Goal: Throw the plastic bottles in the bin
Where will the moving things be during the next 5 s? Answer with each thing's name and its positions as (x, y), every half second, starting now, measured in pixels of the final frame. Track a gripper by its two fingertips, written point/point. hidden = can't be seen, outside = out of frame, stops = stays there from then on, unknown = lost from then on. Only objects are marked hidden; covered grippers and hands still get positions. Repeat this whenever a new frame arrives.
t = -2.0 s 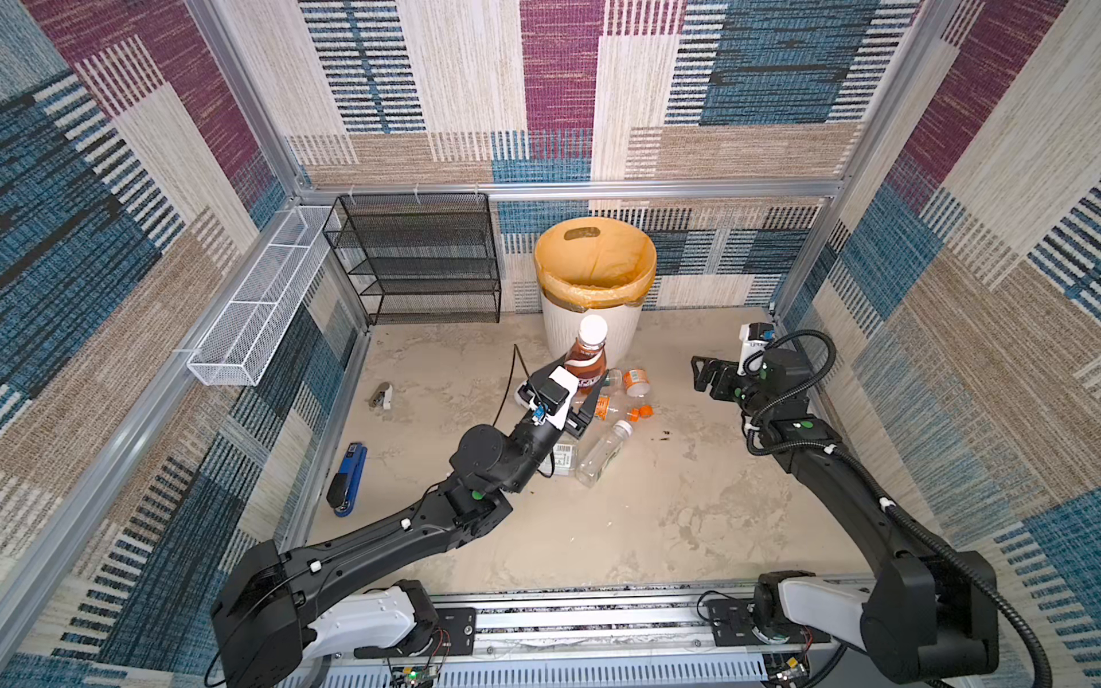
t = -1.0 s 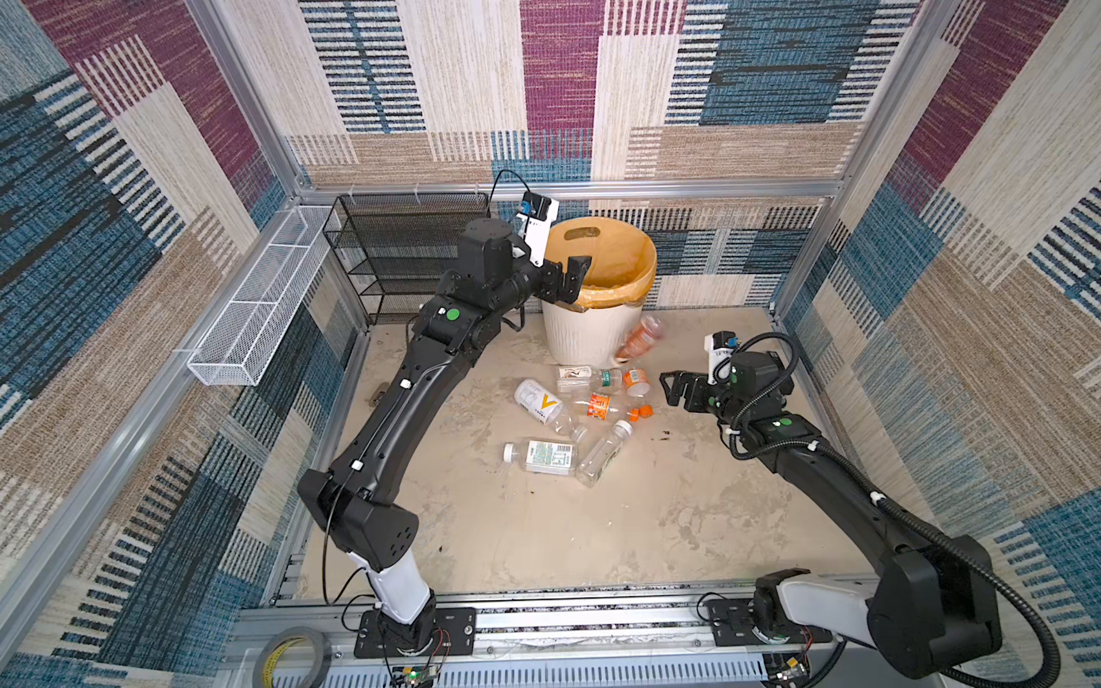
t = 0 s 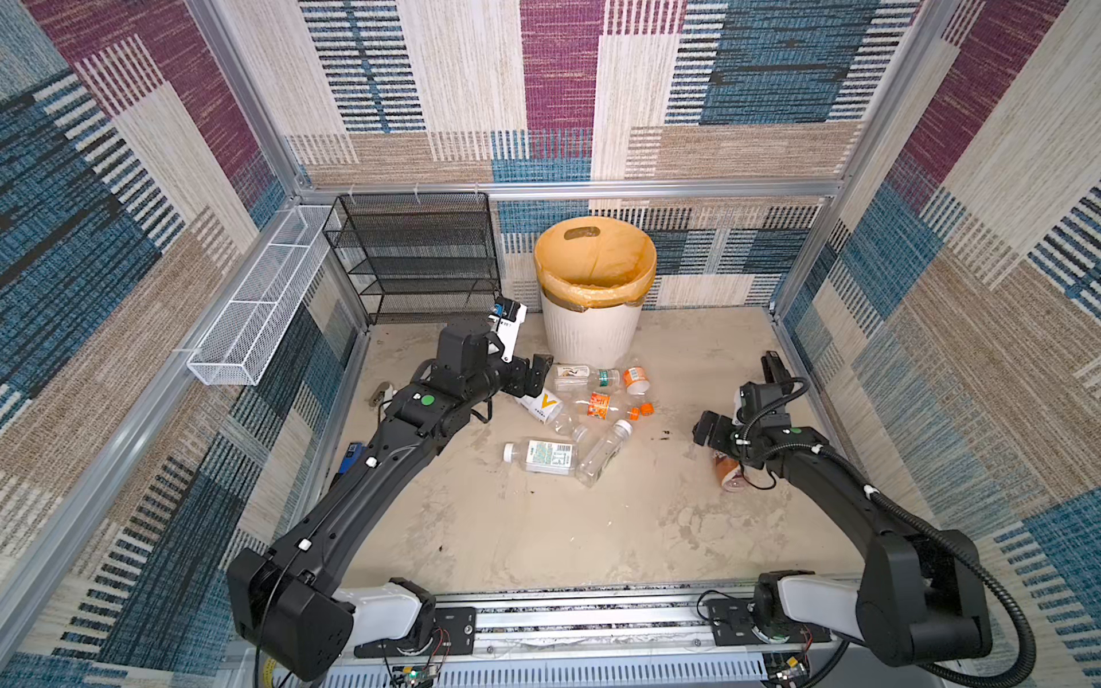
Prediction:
brown drink bottle with white cap: (728, 468) (719, 487) (704, 460) (698, 427) (700, 389) (733, 325) (721, 223) (599, 277) hidden hidden hidden
left gripper: (535, 358)/(554, 358) (532, 363)/(550, 363) (533, 366)/(553, 368) (533, 371)/(553, 373) (533, 376)/(552, 379) (532, 386)/(554, 387) (530, 390)/(551, 389) (529, 404)/(546, 410) (531, 438)/(544, 456) (535, 443)/(544, 464) (535, 445)/(542, 469)
right gripper: (700, 418)/(697, 440) (707, 437)/(698, 461) (698, 427)/(707, 446) (692, 417)/(710, 425) (690, 406)/(710, 399) (712, 346)/(748, 354) (702, 231)/(741, 247) (636, 226)/(650, 259) (696, 270)/(705, 309) (693, 330)/(702, 366) (693, 334)/(702, 371)

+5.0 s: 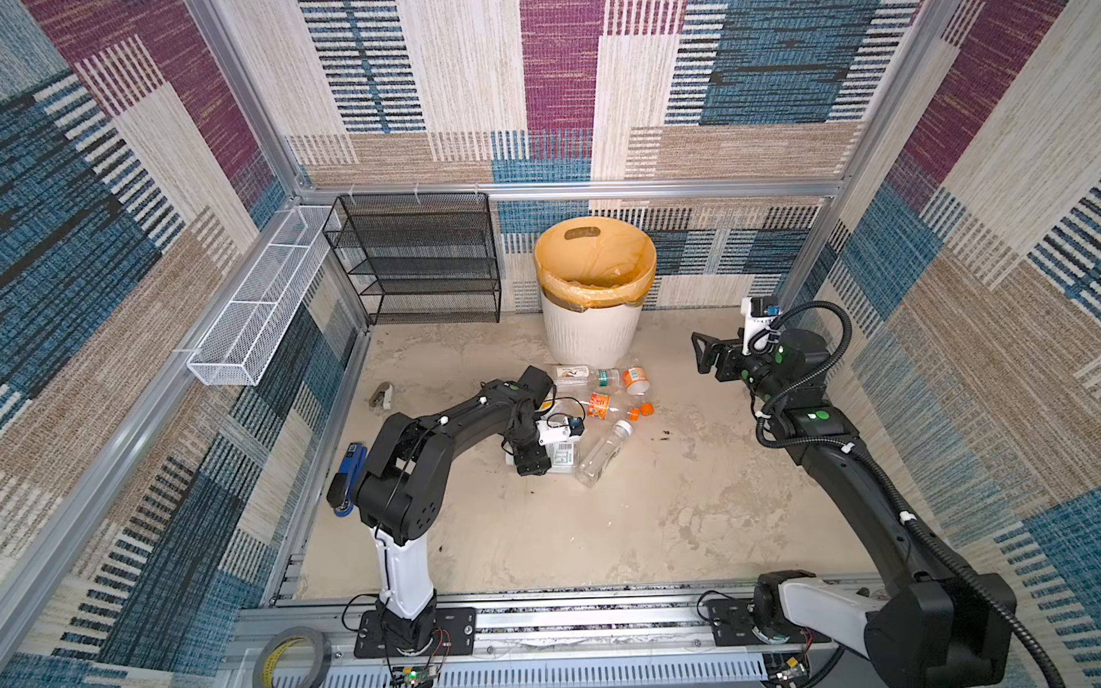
square bottle with white-green label: (542, 456) (545, 452) (537, 396) (561, 186) (611, 268) hidden hidden hidden hidden hidden hidden
clear bottle with white cap: (604, 452) (604, 452) (604, 452) (604, 452) (604, 452) (604, 452) (604, 453) (608, 454) (618, 441) (657, 371) (694, 223)
left gripper: (535, 445)/(542, 470) (533, 444)/(542, 466) (523, 389)/(545, 415) (544, 215)/(583, 212) (554, 224)/(581, 213) (498, 330)/(519, 319) (482, 351)/(500, 342) (482, 352)/(500, 343) (484, 355)/(505, 348) (489, 362)/(511, 353) (491, 373)/(513, 365)
right gripper: (693, 334)/(702, 372) (688, 339)/(697, 375) (678, 335)/(688, 368) (669, 337)/(681, 370) (652, 358)/(666, 389) (614, 417)/(623, 440) (590, 437)/(600, 459) (598, 445)/(616, 462) (615, 442)/(632, 458) (650, 380)/(675, 402) (684, 229)/(720, 251)

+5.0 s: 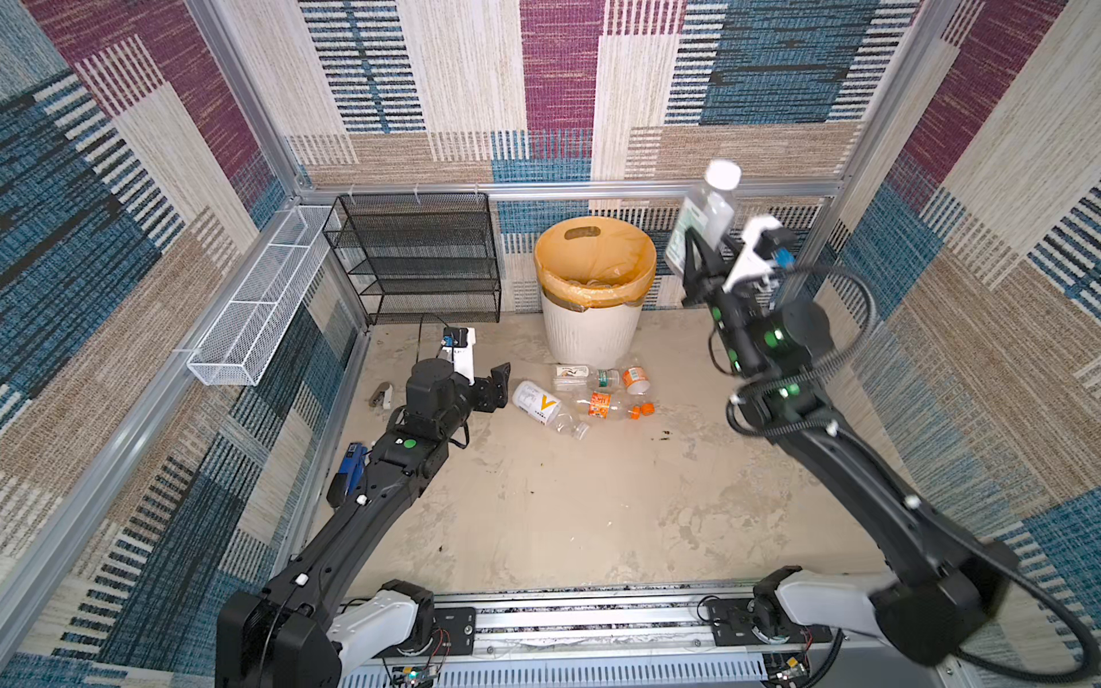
clear bottle with white cap: (702, 220) (576, 265) hidden hidden hidden hidden hidden hidden hidden hidden hidden
bottle with white and yellow label: (547, 408) (547, 408) (547, 408) (547, 408) (545, 409) (536, 403) (525, 373) (502, 294) (618, 237) (603, 281) (602, 284)
left gripper: (489, 372)/(511, 363) (520, 397)/(538, 394) (538, 397)/(550, 421) (550, 392)/(564, 413) (557, 395)/(550, 423) (544, 397)/(536, 417) (514, 385)/(544, 382) (485, 327)/(530, 318) (569, 224)/(594, 222) (524, 270)/(548, 267) (476, 343)/(496, 342)
right gripper: (688, 230)/(726, 251) (619, 203)/(630, 244) (685, 291)/(690, 327) (700, 325)/(705, 358) (702, 329)/(708, 362) (702, 338)/(708, 371) (692, 359)/(700, 389) (674, 368)/(685, 396) (647, 385)/(657, 411) (632, 395)/(649, 419) (594, 410)/(615, 429)

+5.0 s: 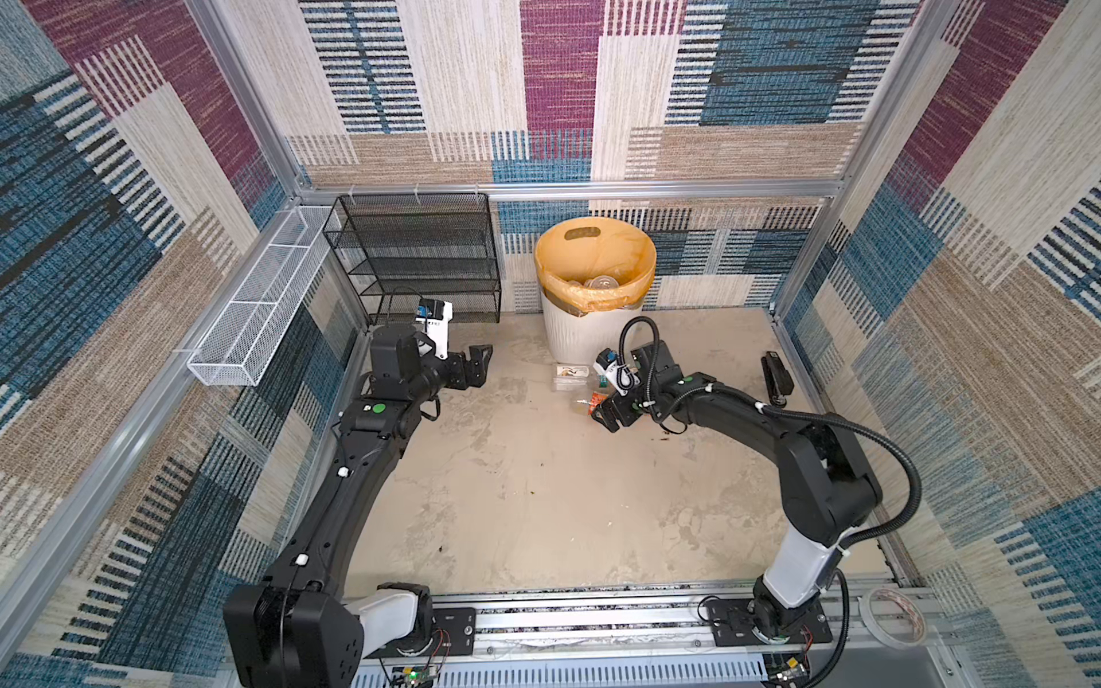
clear bottle with orange label: (612, 408) (604, 415) (604, 416) (632, 370) (718, 345) (609, 271) (579, 265) stops
bottle with orange-white label and orange cap: hidden hidden hidden hidden (636, 385) (636, 385) (636, 385) (638, 385) (640, 384) (645, 382) (672, 369)
left gripper: (473, 347)/(492, 347) (463, 342)/(483, 342) (463, 341)/(485, 339) (473, 348)/(497, 346) (518, 383)/(545, 380) (529, 390)/(557, 387) (532, 392)/(558, 389) stops
right gripper: (592, 411)/(612, 430) (583, 423)/(602, 442) (586, 419)/(610, 439) (615, 381)/(645, 392) (691, 345)/(737, 355) (617, 227)/(634, 266) (636, 305)/(647, 338) (650, 365)/(660, 391) (638, 371)/(647, 393) (634, 375)/(644, 394) (659, 366)/(682, 382)

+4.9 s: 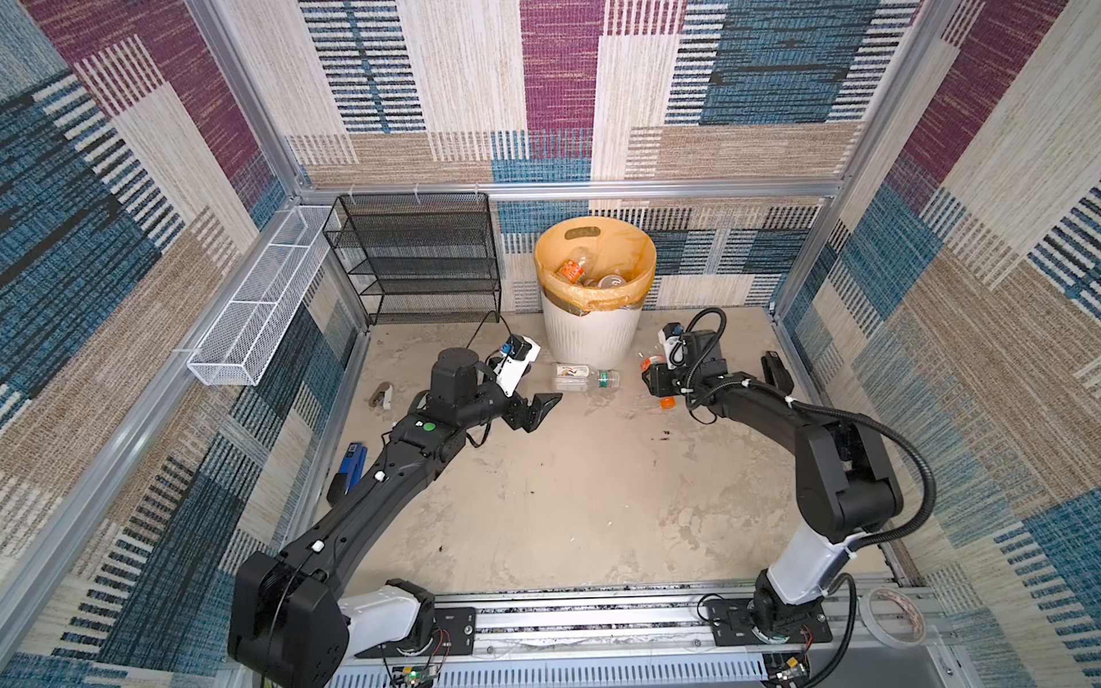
bottle with orange-white label and orange cap: (655, 378) (719, 342) (669, 239) (655, 401) (690, 485) (699, 553) (702, 600) (706, 596) hidden (705, 590) (694, 587)
left gripper: (537, 396)/(563, 394) (542, 397)/(568, 397) (554, 405)/(578, 403) (569, 399)/(592, 402) stops
right gripper: (645, 373)/(661, 394) (698, 347)/(740, 351) (650, 250)/(688, 258) (659, 196)/(705, 179) (661, 357)/(690, 364) (661, 487)/(681, 506) (655, 569)/(674, 582) (662, 575)/(681, 586) (665, 584)/(684, 591) (667, 580)/(690, 592) (663, 561)/(694, 576)

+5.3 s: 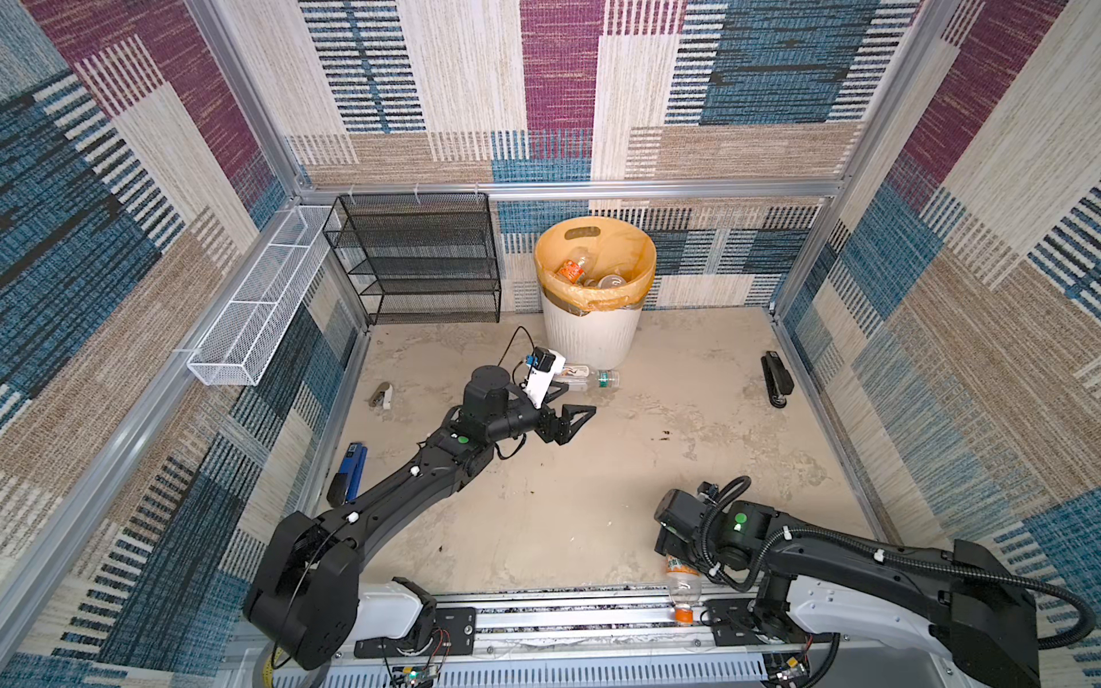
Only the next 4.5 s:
bottle with orange-white label and orange cap: (683, 585) (667, 541) (669, 391) (685, 281) (632, 212) (592, 273) stops
left gripper: (566, 406)/(595, 408) (566, 406)/(594, 409) (564, 404)/(591, 408) (559, 407)/(586, 410) (559, 412)/(584, 416) (567, 407)/(588, 414) (574, 392)/(590, 405) (573, 387)/(587, 404) (578, 385)/(592, 403) (584, 382)/(598, 401)
right gripper: (659, 549)/(695, 562) (651, 515)/(680, 525) (658, 364)/(674, 390) (669, 263)/(709, 280) (617, 161)/(654, 165) (623, 185)/(632, 226) (659, 247)/(669, 282) (674, 327)/(688, 365) (671, 334)/(687, 372) (668, 341)/(685, 380)

